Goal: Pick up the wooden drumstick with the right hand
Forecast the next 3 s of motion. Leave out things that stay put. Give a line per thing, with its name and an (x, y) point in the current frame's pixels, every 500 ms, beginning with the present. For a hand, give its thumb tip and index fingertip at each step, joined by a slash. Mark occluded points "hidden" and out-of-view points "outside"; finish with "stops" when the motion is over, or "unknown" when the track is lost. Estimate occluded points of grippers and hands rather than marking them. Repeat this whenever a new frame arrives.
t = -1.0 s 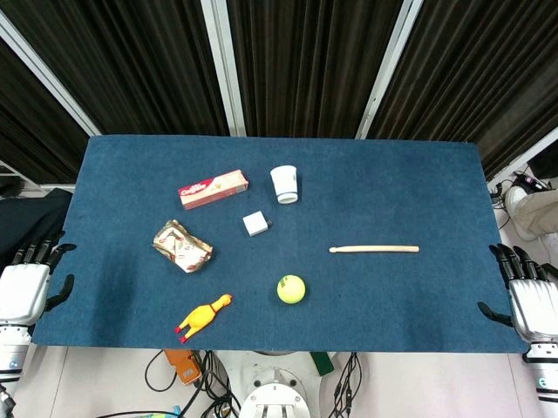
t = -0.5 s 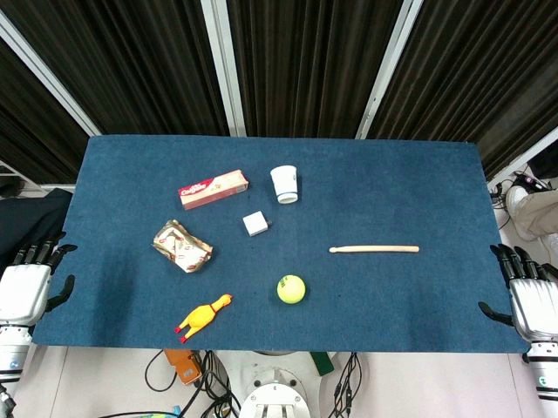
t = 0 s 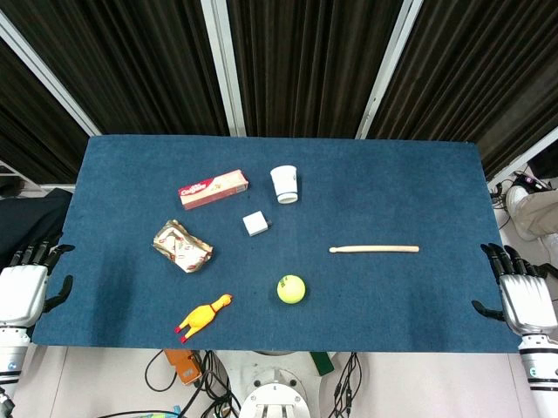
wooden drumstick: (374, 249) (374, 249) (374, 249) (374, 249) (374, 249) (368, 244) (338, 213)
right robot hand: (473, 301)/(481, 246) (439, 269)/(434, 227) (405, 257)/(399, 227) (391, 256)/(387, 236) (383, 254)/(380, 241) (375, 250)/(372, 238) (345, 218)/(344, 207)

